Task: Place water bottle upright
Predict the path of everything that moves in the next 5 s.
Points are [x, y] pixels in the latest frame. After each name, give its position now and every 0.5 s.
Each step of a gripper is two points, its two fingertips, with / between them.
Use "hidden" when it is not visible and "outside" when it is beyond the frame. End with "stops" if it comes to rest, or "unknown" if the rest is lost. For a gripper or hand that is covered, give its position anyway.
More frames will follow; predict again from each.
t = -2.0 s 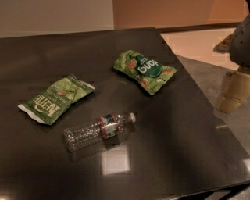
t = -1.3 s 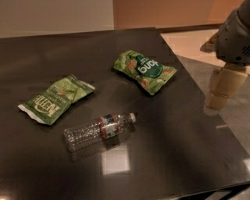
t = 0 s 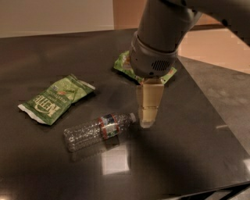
clear plastic water bottle: [99, 132] [99, 132] [99, 132] [99, 132] [99, 132] [100, 129] [102, 119] [108, 107] [110, 104] [112, 101] [113, 98]
robot gripper: [146, 126]/[131, 67] [135, 136]/[112, 80] [127, 145]/[100, 93] [125, 148]/[101, 103] [121, 145]/[106, 114] [117, 134]/[109, 117] [119, 122]/[109, 107] [123, 109]/[109, 95] [126, 103]/[109, 91] [128, 98]/[109, 88] [127, 95]/[107, 86]

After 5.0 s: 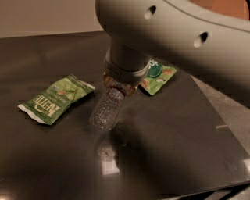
clear plastic water bottle: [113, 98] [110, 91] [105, 83] [104, 81] [102, 79] [102, 78] [105, 79] [105, 79] [105, 79] [107, 77] [112, 79]
robot gripper: [127, 95]/[107, 86] [123, 86]/[102, 80] [116, 76]/[94, 73] [111, 70]/[91, 72] [106, 65]/[89, 71] [103, 61]/[87, 71] [103, 61]/[88, 74] [103, 61]/[89, 75] [102, 62]/[88, 76] [105, 61]/[92, 77] [109, 65]/[98, 81]

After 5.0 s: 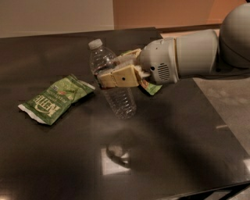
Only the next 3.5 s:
clear plastic water bottle: [112, 79] [114, 82] [114, 83] [117, 87] [119, 91] [120, 94] [120, 96] [119, 96]
robot gripper: [109, 65]/[98, 81] [113, 67]/[102, 85] [115, 68]/[104, 86] [118, 71]/[108, 88] [120, 76]/[111, 93] [121, 79]/[113, 96] [120, 81]/[113, 98] [120, 81]/[111, 99]

